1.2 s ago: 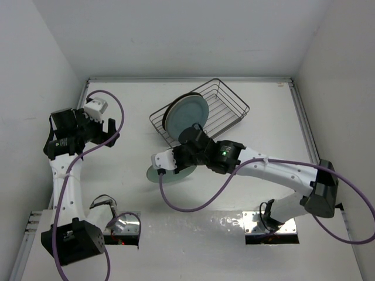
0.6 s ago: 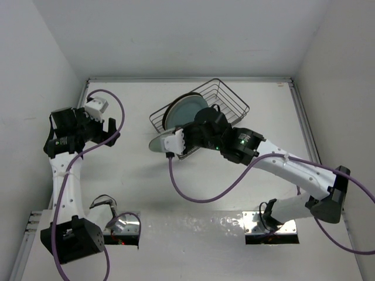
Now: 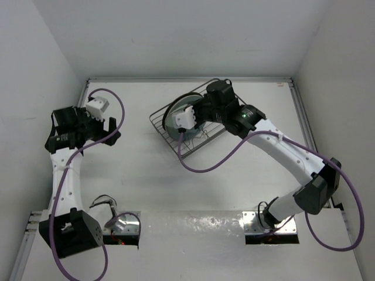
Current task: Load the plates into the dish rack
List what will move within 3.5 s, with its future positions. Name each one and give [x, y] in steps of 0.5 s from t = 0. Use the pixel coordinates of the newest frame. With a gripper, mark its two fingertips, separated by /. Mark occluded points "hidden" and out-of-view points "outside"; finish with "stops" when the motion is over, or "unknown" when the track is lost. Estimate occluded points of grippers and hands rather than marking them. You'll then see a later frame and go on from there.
light green plate with flower pattern: [190, 115] [192, 119] [192, 122] [192, 125] stops
robot's left gripper: [103, 126]/[120, 133] [103, 126]/[120, 133] [103, 126]/[120, 132] [103, 126]/[120, 132] [102, 125]/[120, 131] [102, 127]/[120, 134] [99, 148]/[117, 153] [93, 146]/[112, 150]
robot's right gripper: [189, 104]/[188, 103] [187, 108]/[186, 107] [188, 113]/[188, 112] [189, 121]/[189, 120] [188, 120]/[181, 106] [213, 101]/[235, 84] [265, 153]/[286, 161] [275, 152]/[295, 162]

